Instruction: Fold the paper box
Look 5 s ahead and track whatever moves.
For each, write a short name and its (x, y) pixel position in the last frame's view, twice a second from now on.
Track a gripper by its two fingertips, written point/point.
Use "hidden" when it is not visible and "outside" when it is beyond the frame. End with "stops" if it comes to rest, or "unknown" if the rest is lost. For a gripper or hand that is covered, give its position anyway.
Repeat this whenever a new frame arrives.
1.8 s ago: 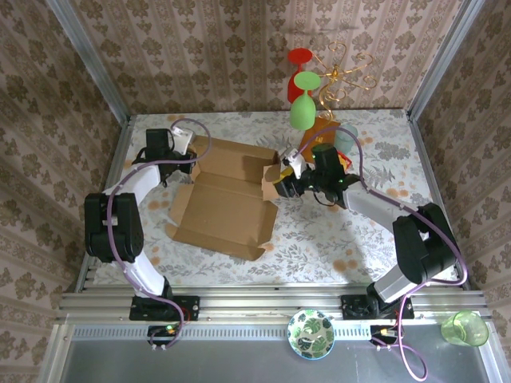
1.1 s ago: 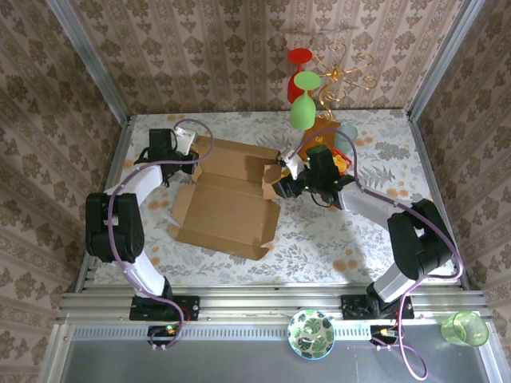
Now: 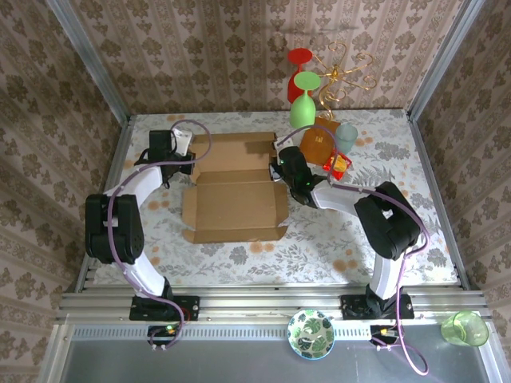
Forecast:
robot's left gripper: (192, 158)/(193, 159) (194, 159)/(194, 159) (194, 163)/(195, 163) (195, 164)/(196, 164) (195, 166)/(203, 165) (192, 167)/(206, 167) (197, 161)/(198, 161) (195, 166)/(196, 166) (194, 172)/(194, 172) stops

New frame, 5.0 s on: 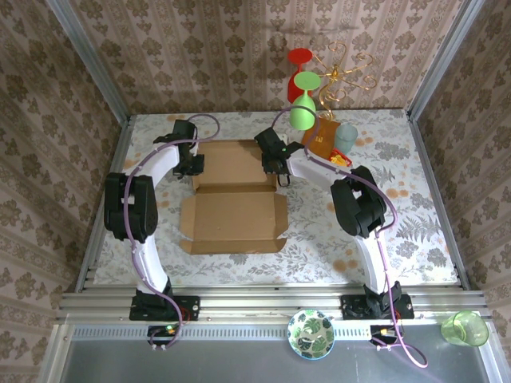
brown cardboard box: (235, 197) (234, 199) (235, 199) (232, 196) (235, 183) (235, 182) (233, 181) (232, 179) (232, 184) (233, 190) (233, 189)
robot's left gripper: (194, 171)/(195, 171) (195, 172)/(196, 172) (189, 173)/(202, 173) (186, 157)/(198, 150) (170, 199)/(186, 185) (184, 213)/(198, 201) (192, 191)/(192, 191) (181, 167)/(181, 167) (205, 153)/(205, 154) (212, 150)/(212, 150) (214, 148)/(214, 148)
robot's right gripper: (274, 164)/(279, 164) (278, 166)/(278, 166) (278, 167)/(279, 167) (284, 174)/(285, 174) (292, 189)/(293, 189) (290, 197)/(290, 198) (283, 198)/(289, 206) (270, 174)/(282, 189) (276, 145)/(292, 140) (265, 140)/(276, 128) (262, 146)/(268, 140)

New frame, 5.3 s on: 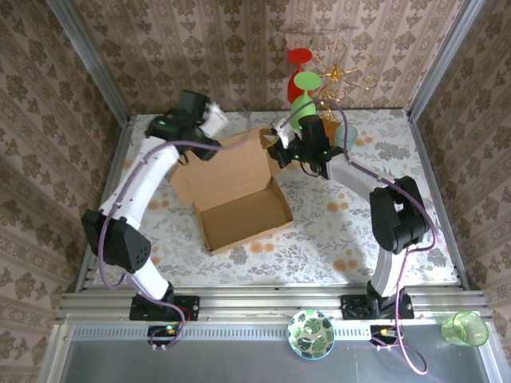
brown cardboard box: (233, 189) (237, 191) (240, 192) (242, 194) (245, 198) (243, 191) (239, 181) (241, 186) (244, 192) (243, 192) (240, 191)
robot's left gripper: (195, 133)/(211, 147) (142, 176)/(150, 165) (181, 186)/(183, 172) (188, 192)/(185, 176) (193, 201)/(187, 184) (203, 200)/(198, 187) (192, 169)/(189, 161) (194, 180)/(193, 172) (203, 199)/(203, 192) (204, 206)/(205, 199) (202, 216)/(206, 205)
robot's right gripper: (267, 147)/(267, 147) (270, 149)/(270, 149) (273, 150)/(273, 150) (272, 152)/(272, 152) (271, 154)/(271, 154) (278, 159)/(278, 159) (271, 143)/(271, 143) (272, 149)/(272, 149) (270, 164)/(279, 162) (274, 174)/(290, 172) (283, 178)/(300, 177)

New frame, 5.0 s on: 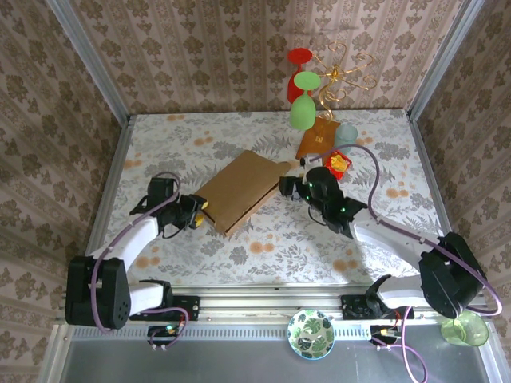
brown cardboard box: (240, 191) (237, 194) (232, 191) (231, 197) (229, 198) (228, 198) (227, 196) (228, 192) (239, 195) (245, 198) (247, 199)
robot's left gripper: (202, 216)/(206, 205) (201, 215)/(205, 210) (191, 203)/(192, 202) (189, 202)/(189, 202) (187, 203)/(187, 203) (187, 203)/(188, 203) (186, 203)/(186, 203) (169, 204)/(178, 193) (181, 209)/(183, 189) (209, 215)/(208, 193) (218, 208)/(216, 194)
robot's right gripper: (283, 178)/(300, 176) (266, 155)/(283, 155) (269, 171)/(286, 170) (268, 175)/(285, 177) (264, 183)/(280, 189) (258, 187)/(271, 196) (249, 188)/(260, 198) (250, 183)/(256, 193) (268, 184)/(272, 198) (273, 188)/(277, 202) (274, 188)/(280, 208)

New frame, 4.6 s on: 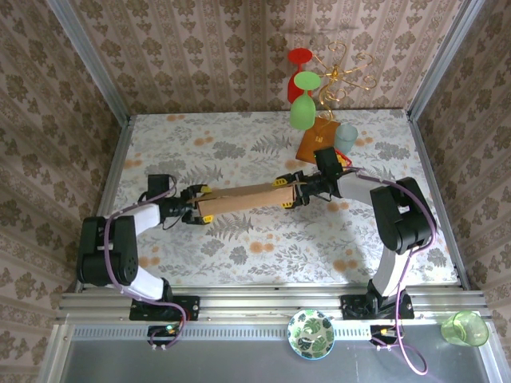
brown cardboard box: (246, 199) (247, 199) (241, 199) (233, 197) (229, 195) (228, 195) stops
robot's left gripper: (213, 214)/(211, 193) (218, 209)/(216, 196) (208, 215)/(206, 201) (202, 215)/(200, 201) stops
robot's right gripper: (273, 188)/(277, 202) (275, 188)/(281, 209) (293, 167)/(304, 189) (294, 172)/(304, 167) (284, 178)/(290, 170) (280, 177)/(282, 175) (278, 176)/(278, 176) (278, 176)/(278, 176) (277, 174)/(277, 174) (275, 175)/(275, 175) (274, 178)/(274, 178)

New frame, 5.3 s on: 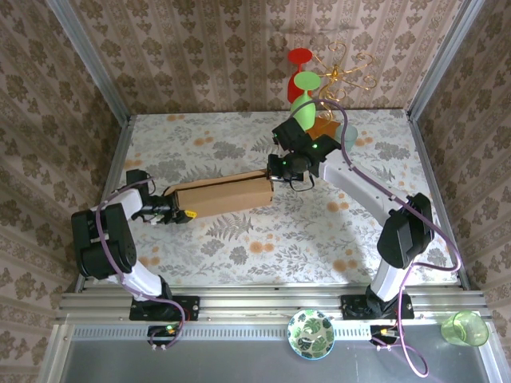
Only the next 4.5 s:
brown cardboard box: (223, 194) (220, 192) (221, 192) (221, 193) (218, 191) (217, 189) (215, 186) (213, 181) (217, 175) (216, 164)
robot's left gripper: (196, 213)/(193, 200) (194, 212)/(192, 199) (194, 212)/(192, 199) (194, 212)/(191, 199) (192, 208)/(189, 196) (190, 207)/(187, 195) (173, 205)/(166, 184) (139, 184)/(137, 170) (205, 187)/(209, 184) (213, 192)/(222, 185)
robot's right gripper: (271, 177)/(271, 177) (269, 174)/(269, 174) (269, 177)/(269, 177) (268, 178)/(268, 178) (267, 175)/(267, 175) (266, 174)/(266, 174) (265, 169)/(265, 169) (260, 163)/(260, 163) (260, 154)/(260, 154) (260, 158)/(260, 158)

